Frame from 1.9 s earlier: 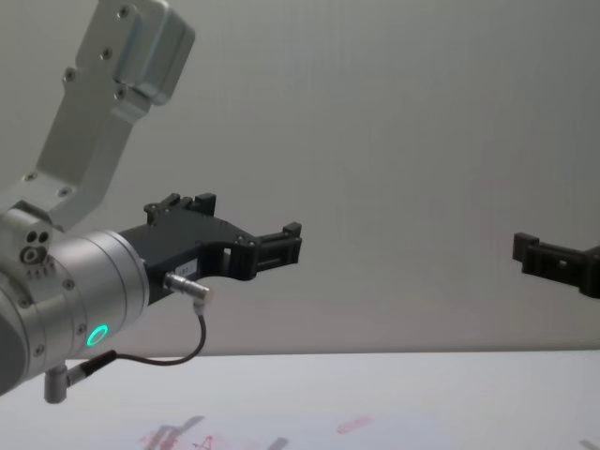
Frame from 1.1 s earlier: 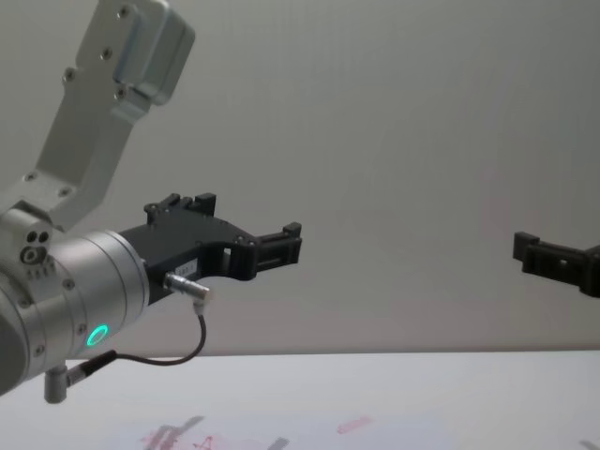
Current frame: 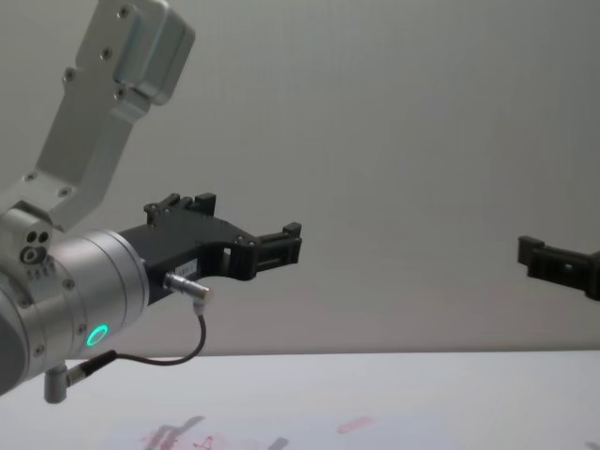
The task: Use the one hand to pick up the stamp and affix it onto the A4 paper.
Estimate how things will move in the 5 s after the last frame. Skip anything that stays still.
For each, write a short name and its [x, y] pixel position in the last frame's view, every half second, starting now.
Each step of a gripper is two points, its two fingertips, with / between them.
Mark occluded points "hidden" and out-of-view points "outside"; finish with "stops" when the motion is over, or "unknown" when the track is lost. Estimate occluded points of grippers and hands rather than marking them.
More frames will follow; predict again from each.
wooden stamp: hidden hidden hidden hidden hidden hidden hidden hidden [559, 375] [466, 373] [378, 419]
right gripper: [525, 249]/[598, 225] outside outside outside outside outside outside outside [538, 373]/[560, 362] [438, 372]/[464, 361] [349, 421]/[376, 411]

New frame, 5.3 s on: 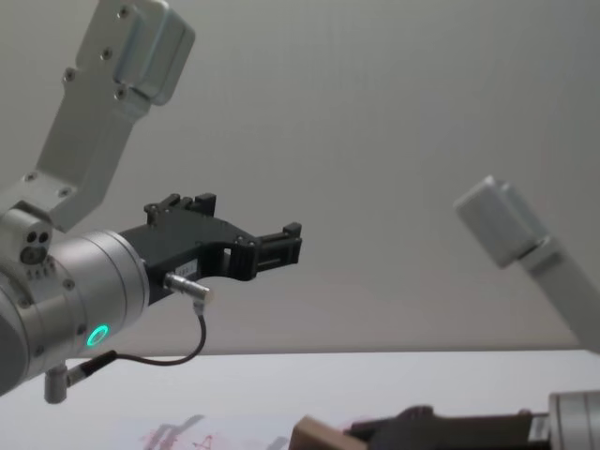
wooden stamp: [325, 447] hidden hidden [340, 394] [390, 349] [497, 323] hidden hidden hidden hidden hidden
right gripper: [296, 448]/[323, 442] outside outside [313, 397]/[338, 382] [363, 349]/[388, 336] [470, 320]/[496, 310] outside outside outside outside outside

